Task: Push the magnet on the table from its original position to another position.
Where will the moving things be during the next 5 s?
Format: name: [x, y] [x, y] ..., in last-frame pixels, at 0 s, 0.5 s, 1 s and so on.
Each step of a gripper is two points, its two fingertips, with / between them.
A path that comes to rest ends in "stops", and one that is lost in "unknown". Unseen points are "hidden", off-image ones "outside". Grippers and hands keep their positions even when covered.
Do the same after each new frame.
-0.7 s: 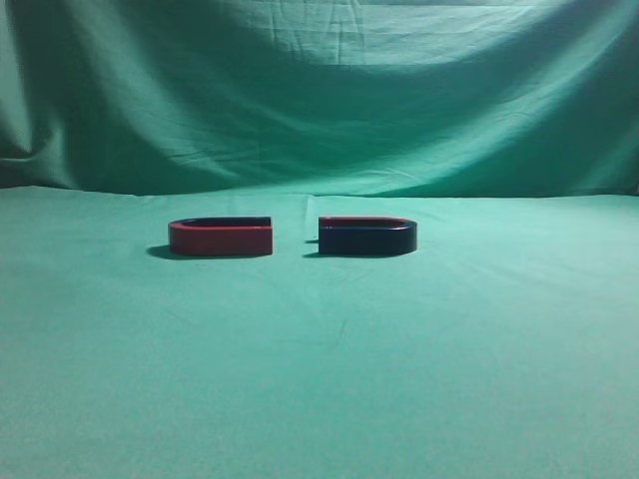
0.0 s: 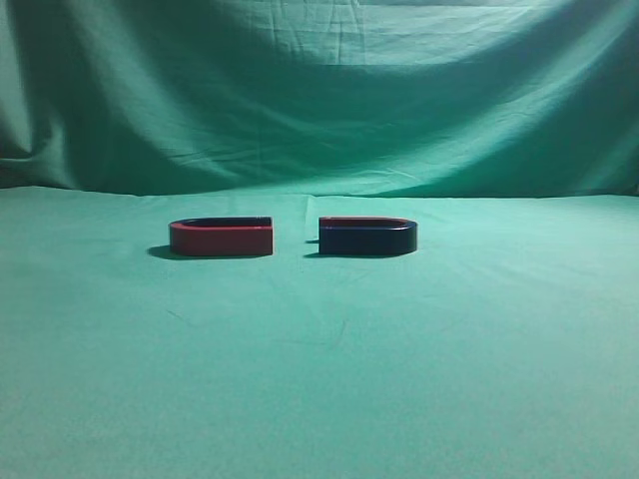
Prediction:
horseshoe magnet with blue front: [367, 236] [367, 236] [367, 236] [367, 236] [367, 236] [367, 236] [360, 236] [341, 236] [330, 236] [324, 236] [318, 236]
robot's right gripper: outside outside outside outside outside [512, 133]/[512, 133] [437, 215]/[437, 215] [403, 240]/[403, 240] [370, 219]/[370, 219] [386, 93]/[386, 93] outside

